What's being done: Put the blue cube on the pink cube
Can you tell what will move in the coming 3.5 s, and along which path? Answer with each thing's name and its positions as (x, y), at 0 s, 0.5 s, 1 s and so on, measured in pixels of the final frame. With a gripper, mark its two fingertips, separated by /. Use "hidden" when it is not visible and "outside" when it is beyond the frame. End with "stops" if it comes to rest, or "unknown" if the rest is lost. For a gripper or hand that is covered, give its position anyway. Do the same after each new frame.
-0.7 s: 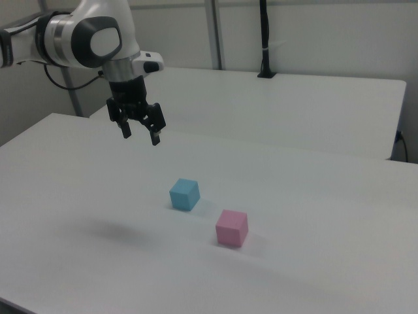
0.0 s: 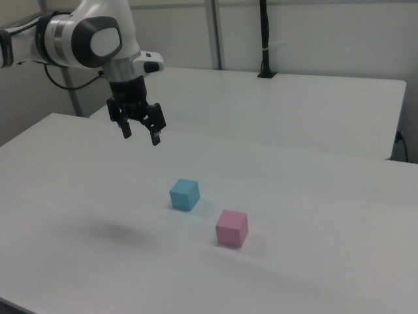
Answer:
blue cube: (185, 194) (185, 194) (185, 194) (192, 192) (208, 185) (218, 194) (227, 204) (233, 211)
gripper: (158, 144)/(131, 138) (177, 158)/(150, 154) (195, 190)/(169, 186) (196, 198)/(180, 195) (215, 186)/(198, 184) (243, 208)/(224, 206) (250, 201)/(218, 197) (198, 152)/(172, 148)

